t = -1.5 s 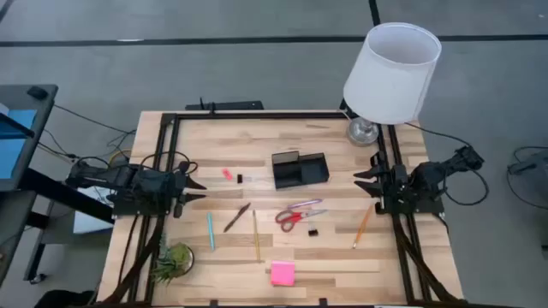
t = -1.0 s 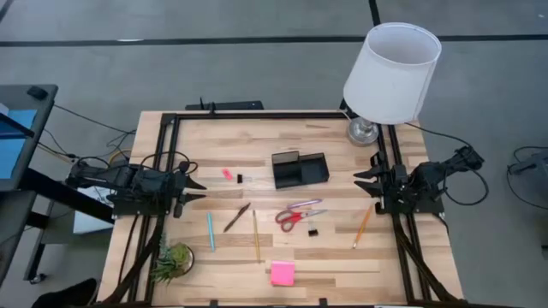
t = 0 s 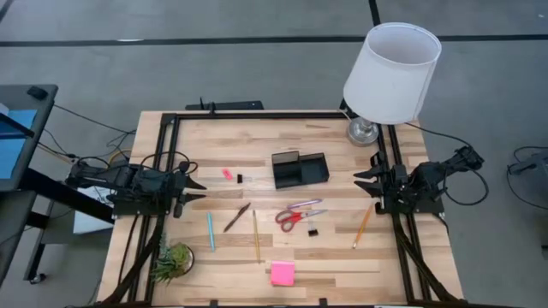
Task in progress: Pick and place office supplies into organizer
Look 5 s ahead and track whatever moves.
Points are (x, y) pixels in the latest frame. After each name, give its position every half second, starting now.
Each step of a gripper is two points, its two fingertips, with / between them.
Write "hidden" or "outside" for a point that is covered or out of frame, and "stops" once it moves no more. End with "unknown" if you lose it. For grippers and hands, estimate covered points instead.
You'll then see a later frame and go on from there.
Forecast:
robot's left gripper: (207, 189)/(207, 195) (207, 189)/(207, 195) (207, 189)/(207, 195) (207, 189)/(207, 195) (207, 189)/(207, 195) (207, 189)/(207, 195) (208, 188)/(207, 194) (208, 170)/(209, 175) stops

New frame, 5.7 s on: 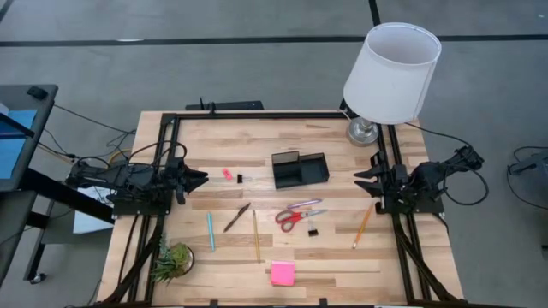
purple pen: (304, 204) (304, 204) (304, 204) (304, 204) (304, 204) (304, 204) (304, 204) (304, 204) (302, 202) (300, 204) (308, 157)
robot's left gripper: (209, 174)/(209, 178) (208, 171)/(209, 176) (206, 166)/(208, 170) (206, 165)/(208, 169) (206, 167)/(207, 170) (206, 167)/(207, 170) (206, 167)/(207, 170) (205, 167)/(207, 171) (205, 167)/(207, 171) (205, 167)/(207, 171) (201, 159)/(204, 162)
robot's right gripper: (355, 181)/(354, 175) (363, 174)/(363, 168) (362, 181)/(362, 174) (316, 200)/(315, 194) (299, 208)/(298, 203) (298, 206)/(297, 201) (298, 209)/(297, 204) (295, 206)/(294, 202) (292, 204)/(292, 202) (287, 207)/(287, 205) (292, 161)/(292, 159)

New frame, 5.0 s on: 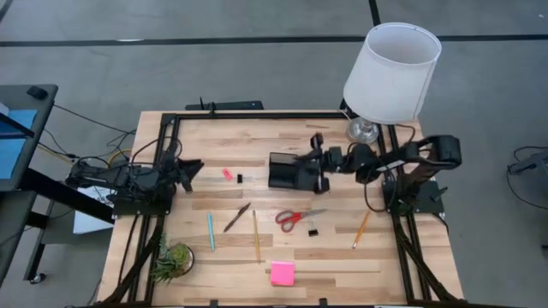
purple pen: (308, 157) (274, 154) (270, 153) (270, 152) (271, 149) (271, 148) (272, 146) (276, 140) (283, 148) stops
robot's left gripper: (201, 159)/(204, 162) (203, 153)/(204, 157) (227, 156)/(228, 161) (268, 154)/(270, 160) (275, 149)/(277, 154) (276, 149)/(279, 155) (276, 148)/(278, 154) (271, 141)/(274, 147) (272, 142)/(274, 148) (272, 144)/(275, 149) (268, 138)/(271, 144)
robot's right gripper: (292, 161)/(292, 159) (262, 157)/(262, 155) (258, 154)/(258, 152) (259, 154)/(258, 152) (262, 149)/(262, 148) (263, 146)/(262, 145) (262, 145)/(262, 143) (266, 137)/(266, 135) (269, 151)/(269, 149) (268, 149)/(268, 148) (274, 149)/(274, 147)

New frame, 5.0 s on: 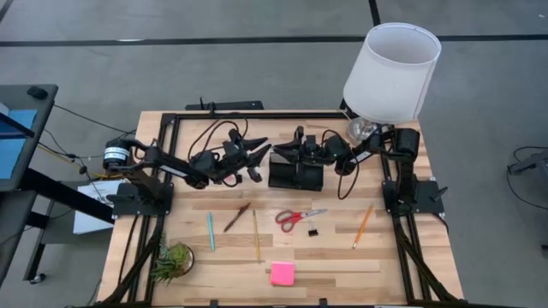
purple pen: (287, 150) hidden hidden hidden hidden (301, 151) stops
lamp with white shade: (390, 80) (390, 80) (388, 81) (385, 83) stops
robot's left gripper: (268, 138)/(271, 144) (272, 146)/(275, 152) (272, 144)/(275, 150) (292, 150)/(294, 156) (293, 159)/(295, 164) (289, 158)/(291, 164) (280, 165)/(282, 171) (269, 185)/(270, 191) (226, 193)/(230, 199) (228, 202)/(232, 207) (240, 216)/(242, 221)
robot's right gripper: (274, 149)/(274, 147) (270, 153)/(270, 152) (272, 144)/(272, 143) (274, 146)/(274, 145) (281, 156)/(281, 156) (277, 161)/(277, 161) (272, 166)/(272, 166) (269, 188)/(269, 188) (296, 209)/(296, 206) (301, 207)/(301, 204) (291, 211)/(291, 209)

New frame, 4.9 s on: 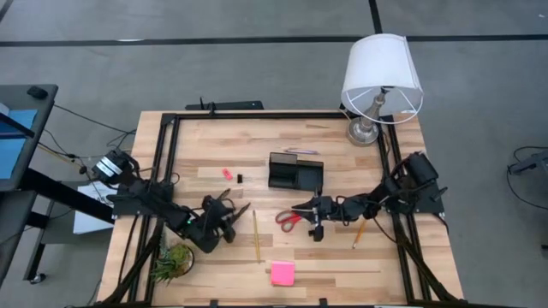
robot's left gripper: (238, 211)/(241, 215) (230, 217)/(233, 222) (229, 221)/(232, 226) (231, 219)/(234, 223) (240, 215)/(240, 216) (261, 160)/(261, 161) (258, 143)/(257, 144) (266, 149)/(265, 150) (273, 154)/(270, 155) (280, 149)/(275, 152) (283, 112)/(284, 120)
robot's right gripper: (291, 211)/(292, 208) (289, 208)/(289, 206) (289, 208)/(289, 205) (289, 208)/(289, 205) (293, 230)/(293, 227) (295, 246)/(294, 243) (299, 245)/(299, 242) stops

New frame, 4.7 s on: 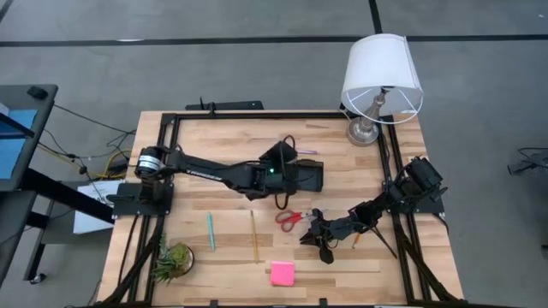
dark red pen: hidden hidden (279, 162) (283, 162) (284, 162) (284, 162) (285, 166) (286, 173) stops
black desk organizer: (296, 172) (296, 172) (296, 172) (299, 173) (301, 174) (301, 174) (302, 177) (305, 183) stops
robot's left gripper: (282, 140)/(278, 143) (269, 99)/(271, 107) (276, 124)/(276, 131) (281, 141)/(281, 147) (285, 140)/(284, 146) (291, 139)/(291, 144) (284, 151)/(283, 156) (285, 167)/(284, 170) (288, 155)/(288, 155) (278, 139)/(277, 143) (289, 124)/(289, 130)

